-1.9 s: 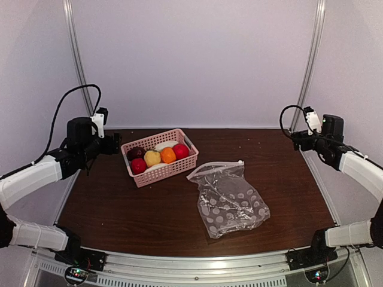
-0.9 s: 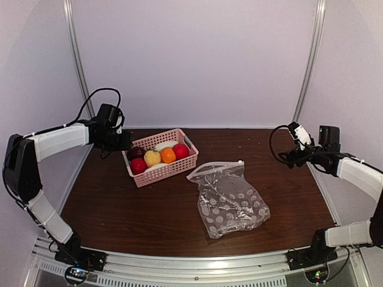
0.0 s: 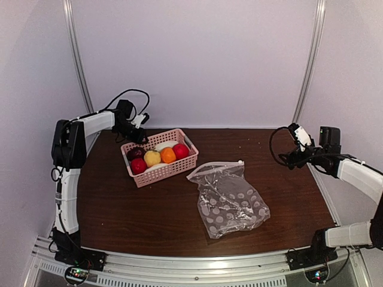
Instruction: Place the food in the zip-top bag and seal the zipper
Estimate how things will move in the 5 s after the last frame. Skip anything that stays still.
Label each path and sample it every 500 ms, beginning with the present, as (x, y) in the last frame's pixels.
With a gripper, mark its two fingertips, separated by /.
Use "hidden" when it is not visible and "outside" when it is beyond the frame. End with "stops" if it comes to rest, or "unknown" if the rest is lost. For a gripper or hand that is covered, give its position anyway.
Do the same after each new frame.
pink plastic basket: (160, 157) (157, 155) (149, 176) (146, 179) stops
clear dotted zip-top bag: (229, 199) (229, 199) (229, 199) (229, 199) (229, 199) (225, 200) (229, 150) (213, 146) (204, 160) stops
yellow peach: (153, 158) (154, 157) (149, 180) (147, 183) stops
red apple: (181, 152) (173, 142) (161, 160) (157, 162) stops
orange fruit: (168, 155) (165, 149) (156, 168) (153, 171) stops
red apple: (138, 166) (151, 168) (148, 194) (148, 198) stops
dark purple round fruit: (136, 154) (138, 160) (131, 187) (129, 192) stops
white radish with green leaves: (164, 147) (152, 144) (140, 166) (137, 171) stops
white radish with green leaves: (160, 167) (170, 162) (166, 183) stops
robot's left gripper: (142, 140)/(148, 142) (138, 147)/(138, 147) (124, 171)/(125, 171) (117, 170)/(129, 169) (117, 150)/(129, 148) (120, 148)/(131, 146) (141, 142)/(152, 141) (152, 143)/(162, 142) (151, 152)/(161, 151) (148, 150)/(158, 150) (147, 150)/(158, 149)
robot's right gripper: (279, 155)/(294, 142) (278, 158)/(293, 146) (269, 153)/(280, 141) (226, 161)/(229, 148) (218, 171)/(219, 160) (220, 169)/(220, 167) (248, 107)/(248, 107) (219, 179)/(218, 172) (220, 174)/(220, 162) (218, 186)/(218, 172) (214, 180)/(215, 172)

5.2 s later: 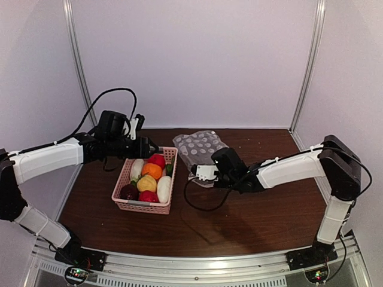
clear dotted zip-top bag: (202, 158) (202, 137) (200, 132) (203, 132) (230, 125) (255, 131) (265, 128) (246, 149) stops
yellow peach: (147, 184) (147, 184) (147, 184) (147, 184) (147, 184) (147, 184) (147, 184) (147, 184) (147, 184) (147, 184) (147, 172)
robot's left gripper: (147, 149)/(158, 149) (170, 144)/(184, 144) (198, 144)/(212, 143) (205, 142)/(206, 142) (220, 136)/(220, 136) (216, 136)/(226, 134) (159, 140)/(176, 145) (141, 164)/(161, 174) (135, 176)/(152, 184) (139, 182)/(155, 188) (136, 171)/(150, 178)
robot's right gripper: (216, 168)/(216, 168) (222, 129)/(222, 129) (219, 128)/(219, 128) (221, 128)/(221, 128) (257, 118)/(257, 118) (277, 115)/(277, 115) (272, 123)/(272, 123) (245, 155)/(245, 155) stops

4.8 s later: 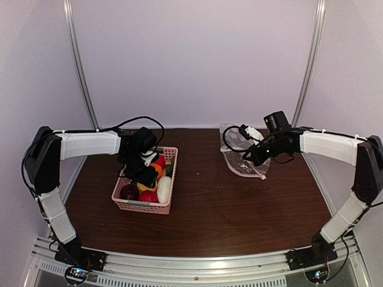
clear dotted zip-top bag: (244, 152) (245, 150) (238, 147) (235, 147) (237, 153) (241, 154) (247, 151) (253, 147) (259, 134) (255, 141) (254, 142)
yellow peach: (147, 184) (148, 153) (201, 145) (227, 148) (225, 149) (225, 145) (235, 141) (248, 140) (259, 132) (258, 142) (258, 144)
orange fruit: (153, 172) (150, 173) (146, 179) stops
robot's left gripper: (139, 180)/(153, 186) (139, 150)/(154, 155) (192, 137)/(203, 140) (223, 152)/(234, 154) (216, 150)/(230, 150) (224, 144)/(236, 143) (223, 136)/(238, 136) (218, 112)/(235, 115) (167, 132)/(188, 140) (150, 148)/(169, 158) (140, 159)/(159, 167)
robot's right gripper: (244, 158)/(244, 158) (244, 154)/(244, 154) (238, 141)/(238, 141) (234, 143)/(234, 143) (234, 144)/(234, 144) (229, 150)/(229, 150) (235, 137)/(235, 137) (250, 125)/(250, 125) (264, 106)/(264, 106) (254, 134)/(254, 134) (257, 137)/(257, 137)

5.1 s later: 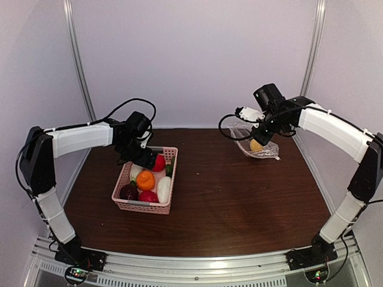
clear dotted zip-top bag: (254, 142) (254, 144) (253, 144) (251, 144) (244, 142) (236, 139) (233, 140) (242, 148) (249, 146) (260, 125) (246, 140)
yellow peach: (257, 145) (256, 146) (255, 146) (254, 146) (247, 145) (239, 143) (237, 147) (249, 165) (253, 171) (263, 151) (251, 148)
red apple: (156, 163) (156, 163) (157, 163) (151, 141) (176, 139) (204, 139) (225, 139) (229, 139) (248, 150) (261, 139) (241, 142)
robot's left gripper: (135, 160)/(154, 166) (147, 156)/(164, 162) (151, 159)/(163, 162) (142, 140)/(156, 143) (190, 140)/(199, 142) (218, 138)/(227, 137) (212, 139)/(223, 136) (218, 136)/(230, 132) (219, 126)/(233, 122) (180, 136)/(198, 138) (138, 169)/(159, 179)
robot's right gripper: (256, 135)/(256, 135) (256, 139)/(256, 139) (255, 138)/(255, 138) (254, 139)/(254, 139) (238, 130)/(238, 130) (230, 132)/(230, 132) (229, 128)/(229, 128) (226, 132)/(226, 132) (238, 122)/(238, 122) (271, 102)/(271, 102) (240, 139)/(240, 139)

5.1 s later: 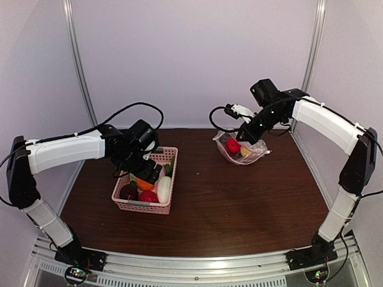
clear dotted zip-top bag: (241, 148) (241, 148) (240, 148) (240, 148) (237, 145) (234, 141) (233, 139) (233, 139) (239, 147) (236, 148) (235, 148)
yellow peach: (246, 150) (244, 151) (244, 152) (243, 152) (243, 153) (243, 154) (240, 156) (242, 159) (245, 171) (239, 177) (237, 178)
red apple: (233, 145) (232, 145) (230, 146) (230, 146) (230, 146) (228, 147) (225, 148) (234, 149) (254, 156) (250, 164) (245, 165)
orange fruit: (145, 181) (145, 181) (145, 181) (145, 171) (167, 148) (202, 125) (227, 134) (225, 132) (225, 130) (233, 148) (230, 160)
robot's left gripper: (136, 169)/(157, 178) (137, 174)/(157, 182) (137, 176)/(155, 183) (138, 174)/(154, 180) (148, 134)/(164, 134) (196, 125)/(208, 123) (223, 131)/(235, 128) (214, 137)/(228, 132) (218, 128)/(231, 121) (219, 128)/(234, 123) (217, 120)/(233, 116)
robot's right gripper: (238, 140)/(238, 140) (238, 141)/(238, 141) (237, 142)/(237, 142) (237, 142)/(237, 142) (235, 138)/(235, 138) (232, 130)/(232, 130) (231, 125)/(231, 125) (233, 120)/(233, 120) (228, 124)/(228, 124) (231, 122)/(231, 122) (240, 121)/(240, 121)

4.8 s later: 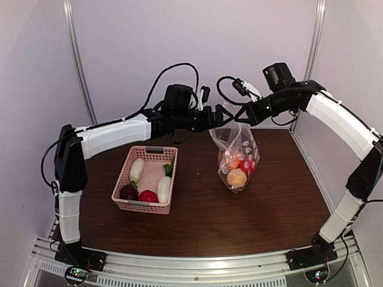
red apple: (247, 165) (242, 164) (241, 164) (241, 164) (241, 164) (241, 164) (241, 164) (238, 164) (238, 162) (250, 169) (241, 169)
red apple: (148, 199) (148, 199) (148, 199) (148, 199) (148, 199) (151, 178) (184, 136) (218, 122) (227, 122) (227, 133) (225, 145)
robot's left gripper: (216, 123)/(233, 118) (191, 117)/(209, 120) (141, 168)/(160, 176) (135, 190)/(153, 198) (142, 194)/(157, 201) (144, 175)/(157, 182) (173, 134)/(185, 137) (215, 110)/(223, 110) (218, 122)/(229, 122) (218, 129)/(233, 128) (211, 108)/(229, 110)
robot's right gripper: (236, 119)/(236, 119) (246, 122)/(246, 122) (247, 120)/(247, 120) (247, 122)/(247, 122) (247, 124)/(247, 124) (248, 124)/(248, 124) (247, 124)/(247, 124) (236, 122)/(236, 122) (238, 119)/(238, 119) (234, 120)/(234, 120) (247, 118)/(247, 118)

